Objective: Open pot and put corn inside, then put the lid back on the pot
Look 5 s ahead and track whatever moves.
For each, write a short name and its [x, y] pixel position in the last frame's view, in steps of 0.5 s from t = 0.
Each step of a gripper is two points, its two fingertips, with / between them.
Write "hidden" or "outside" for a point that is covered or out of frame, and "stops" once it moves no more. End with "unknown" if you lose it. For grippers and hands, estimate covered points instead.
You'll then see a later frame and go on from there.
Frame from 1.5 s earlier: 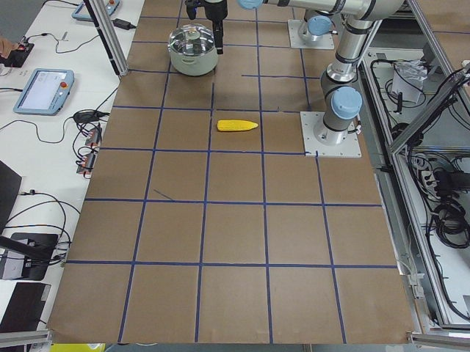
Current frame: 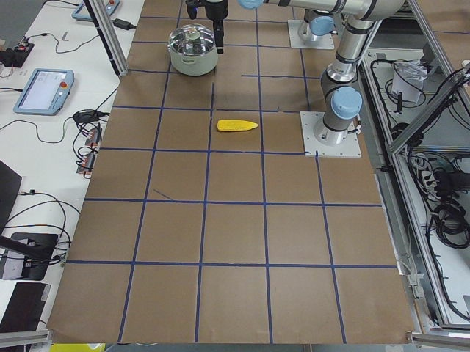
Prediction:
robot's left gripper: [221, 54]/[220, 39] [221, 54]/[220, 39] [221, 54]/[221, 39] [221, 54]/[221, 40] [221, 54]/[220, 40] [221, 55]/[220, 40] [221, 55]/[220, 40] [221, 55]/[220, 40] [221, 55]/[220, 40] [220, 54]/[220, 39] [222, 63]/[222, 48]
robot's right gripper: outside [200, 3]/outside [189, 17]/[192, 6] [191, 27]/[194, 16] [193, 30]/[195, 19] [193, 32]/[195, 21] [194, 35]/[195, 24] [194, 35]/[195, 25] [194, 35]/[195, 27] [194, 34]/[195, 28] [193, 32]/[194, 25]

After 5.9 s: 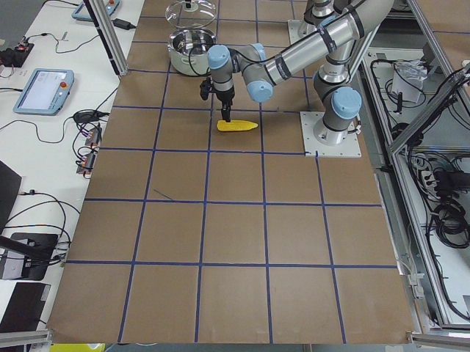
yellow corn cob: [236, 125] [236, 125] [235, 125] [220, 100] [202, 68] [192, 48] [187, 40] [189, 46] [190, 50] stops
robot's left gripper: [228, 121]/[230, 105] [230, 132]/[232, 117] [232, 130]/[232, 123] [216, 111]/[217, 105] [197, 71]/[198, 66] [187, 47]/[188, 43] [182, 40]/[183, 37] [185, 45]/[185, 42] [184, 46]/[186, 35] [182, 49]/[184, 37] [196, 63]/[198, 50]
robot's right gripper: [192, 7]/[192, 1] outside outside outside outside outside outside outside outside outside outside

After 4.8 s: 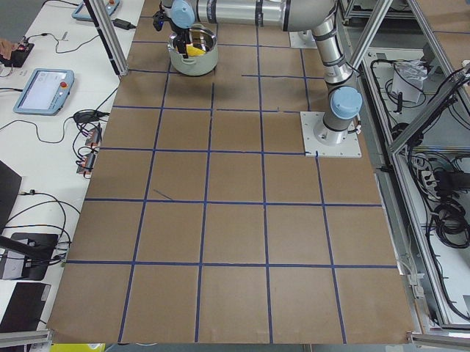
glass pot lid: hidden [201, 7] [198, 16] [195, 25] [192, 33] [192, 35] [192, 37] stops
robot's left gripper: [187, 58]/[189, 45] [216, 66]/[216, 52] [227, 59]/[227, 45] [226, 58]/[224, 43] stops
robot's right gripper: outside outside [202, 8]/[202, 2] [196, 20]/[197, 14] [193, 27]/[194, 20] [192, 30]/[193, 23] [193, 32]/[194, 25] [193, 33]/[194, 26] [194, 33]/[195, 27] [194, 34]/[195, 25] [193, 30]/[195, 18]

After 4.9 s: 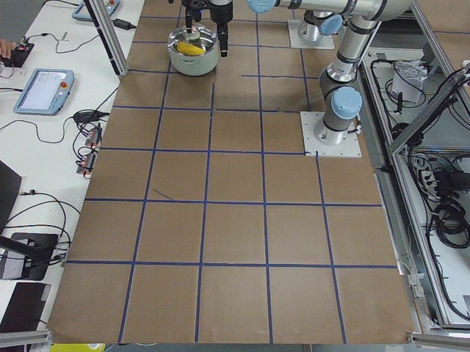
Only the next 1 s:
robot's right gripper: [193, 32]/[195, 20] [195, 3]/outside outside

